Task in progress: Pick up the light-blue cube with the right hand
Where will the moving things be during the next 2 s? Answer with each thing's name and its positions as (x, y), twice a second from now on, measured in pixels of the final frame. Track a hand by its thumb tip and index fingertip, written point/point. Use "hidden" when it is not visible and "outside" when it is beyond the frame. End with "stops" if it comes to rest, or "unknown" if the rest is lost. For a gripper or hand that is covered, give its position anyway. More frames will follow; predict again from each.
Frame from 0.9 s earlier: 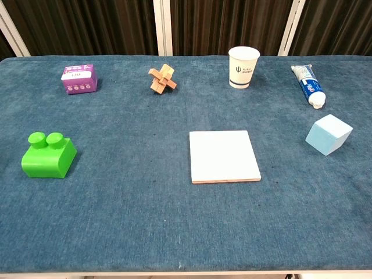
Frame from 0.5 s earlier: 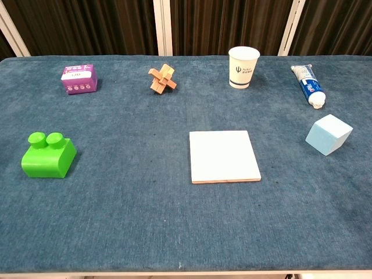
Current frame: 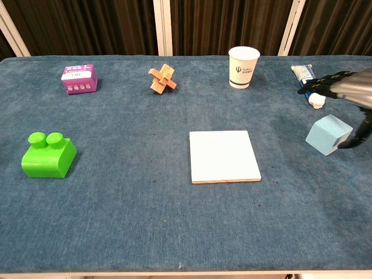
light-blue cube: (329, 134) (321, 126) (262, 115) (226, 110) (226, 112)
five-fingered robot hand: (339, 146)/(298, 92) (324, 139)/(308, 113) (265, 128)/(252, 102) (231, 118)/(213, 85) (234, 116)/(206, 68)

